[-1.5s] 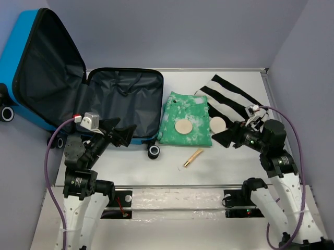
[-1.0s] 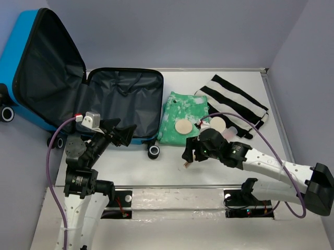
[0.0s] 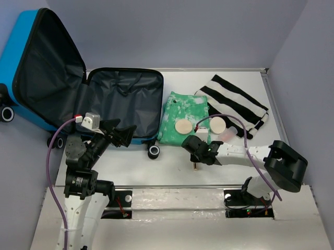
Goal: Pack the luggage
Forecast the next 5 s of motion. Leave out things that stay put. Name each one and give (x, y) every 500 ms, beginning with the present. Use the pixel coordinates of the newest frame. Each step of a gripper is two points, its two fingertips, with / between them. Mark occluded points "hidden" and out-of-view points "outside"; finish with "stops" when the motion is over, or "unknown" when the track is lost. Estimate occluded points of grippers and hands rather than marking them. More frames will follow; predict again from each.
gold cosmetic tube: (195, 159) (152, 136) (109, 114) (101, 112) stops
round beige powder puff: (184, 126) (184, 126) (184, 126) (184, 126) (182, 114) (123, 125) stops
small translucent pink bottle: (228, 135) (228, 135) (228, 135) (228, 135) (228, 135) (228, 135) (228, 135) (224, 134) (179, 114) (94, 96) (103, 93)
robot's left gripper: (120, 119)/(135, 124) (114, 120)/(130, 121) stops
robot's right gripper: (194, 155)/(194, 155) (134, 109)/(147, 106) (182, 116)/(190, 116) (188, 125)/(191, 125) (186, 110)/(186, 110) (172, 110)/(187, 111) (226, 127)/(240, 135) (227, 132)/(234, 137) (163, 91)/(175, 94) (191, 110)/(203, 113) (219, 131)/(227, 133)

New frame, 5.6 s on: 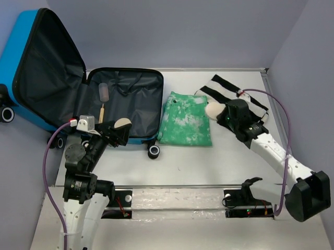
round beige powder puff: (215, 110) (127, 96) (100, 110) stops
folded green tie-dye garment: (186, 120) (186, 120) (186, 120) (188, 128) (192, 142) (192, 142) (193, 142) (193, 139) (189, 135) stops
robot's left gripper: (114, 120)/(130, 123) (115, 120)/(130, 122) (117, 120)/(132, 122) (149, 135)/(158, 138) (164, 161)/(177, 159) (167, 155)/(181, 151) (174, 150)/(174, 150) (175, 148)/(175, 148) (174, 148)/(174, 148) (174, 148)/(174, 148) (174, 145)/(174, 145)
robot's right gripper: (216, 116)/(216, 116) (165, 100)/(180, 101) (204, 129)/(217, 132) (204, 151)/(204, 151) (194, 163)/(204, 165) (197, 144)/(211, 146) (212, 126)/(227, 130) (203, 129)/(217, 132) (195, 126)/(203, 128) (195, 130)/(203, 131) (195, 129)/(197, 129)

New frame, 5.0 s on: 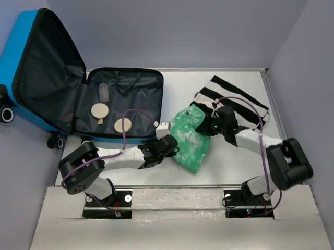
folded green tie-dye garment: (189, 138) (177, 99) (121, 95) (119, 111) stops
black and white striped garment: (231, 107) (231, 107) (231, 107) (231, 107) (231, 107) (227, 111) (219, 124) (218, 124) (215, 122) (193, 104) (171, 87)
robot's left gripper: (173, 146)/(173, 146) (163, 101)/(163, 101) (89, 103)/(99, 88) (100, 101)/(111, 89) (168, 118)/(183, 116) (181, 109)/(198, 109) (187, 95)/(202, 97) (188, 107)/(203, 110) (197, 110)/(197, 110) (195, 113)/(195, 113) (197, 98)/(197, 98)
robot's right gripper: (195, 130)/(197, 130) (183, 88)/(185, 88) (128, 91)/(138, 92) (141, 88)/(152, 86) (217, 117)/(229, 121) (218, 120)/(219, 120) (209, 135)/(223, 138) (232, 122)/(246, 131) (246, 132)/(257, 144) (229, 127)/(230, 128) (220, 102)/(220, 103)

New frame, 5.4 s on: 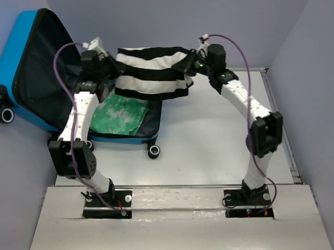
blue suitcase with fish print: (77, 87) (77, 87) (77, 87) (77, 87) (77, 87) (83, 85) (114, 88) (136, 93) (143, 104) (146, 107) (146, 107)
folded green tie-dye garment: (118, 111) (118, 111) (118, 111) (118, 111) (118, 111) (119, 111) (125, 108) (140, 114) hidden hidden hidden
black and white striped garment: (153, 73) (124, 102) (123, 102) (125, 102) (125, 102) (126, 101) (129, 97) hidden hidden hidden hidden
robot's left gripper: (127, 67)/(127, 67) (85, 90)/(100, 79) (48, 127)/(64, 109) (41, 147)/(54, 127) (32, 129)/(43, 112) (35, 108)/(35, 108) (91, 110)/(92, 109) (153, 110)/(172, 113) (142, 61)/(164, 58) (105, 36)/(121, 30) (97, 51)/(110, 45)
robot's right gripper: (172, 67)/(172, 68) (138, 96)/(148, 100) (135, 75)/(149, 72) (163, 84)/(166, 83) (162, 105)/(172, 101) (154, 127)/(161, 125) (165, 118)/(166, 118) (184, 122)/(186, 121) (197, 116)/(209, 115) (184, 139)/(185, 138) (164, 150)/(164, 150)

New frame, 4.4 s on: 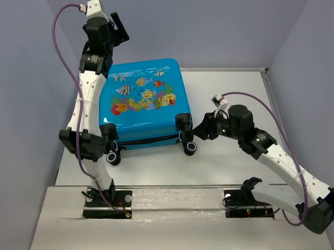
blue suitcase with fish print: (146, 107) (146, 107) (147, 106) (149, 109) (135, 107) (132, 106) (133, 106) (146, 105) (163, 103) stops
robot's left gripper: (107, 35)/(124, 29) (99, 52)/(112, 46) (119, 60)/(130, 58) (112, 76)/(123, 71) (134, 109)/(146, 107) (101, 79)/(116, 72) (74, 92)/(87, 80) (70, 102)/(83, 90) (92, 116)/(102, 106) (113, 123)/(121, 116) (130, 130)/(137, 126)
robot's right gripper: (191, 131)/(194, 130) (164, 151)/(164, 151) (173, 137)/(173, 137) (193, 118)/(193, 118) (170, 87)/(174, 87) (174, 120)/(185, 114) (168, 135)/(178, 126) (179, 131)/(189, 126) (212, 115)/(227, 116) (196, 74)/(209, 76) (179, 71)/(190, 72)

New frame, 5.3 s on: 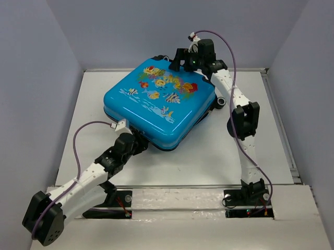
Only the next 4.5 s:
blue suitcase with fish print: (162, 103) (164, 102) (165, 102) (165, 101) (166, 100) (172, 98) (182, 96) (186, 100) stops
robot's left gripper: (141, 143)/(148, 140) (138, 135)/(146, 132) (138, 122)/(150, 118) (141, 134)/(152, 132) (147, 138)/(156, 136) (153, 133)/(162, 131) (145, 121)/(155, 118) (136, 118)/(144, 114) (119, 62)/(131, 53) (132, 75)/(142, 68)
robot's right gripper: (168, 68)/(180, 68) (171, 59)/(184, 54) (184, 151)/(184, 151) (175, 148)/(182, 144) (177, 139)/(177, 139) (174, 148)/(174, 148) (169, 149)/(169, 149) (170, 156)/(171, 155) (182, 142)/(197, 140) (234, 91)/(247, 101)

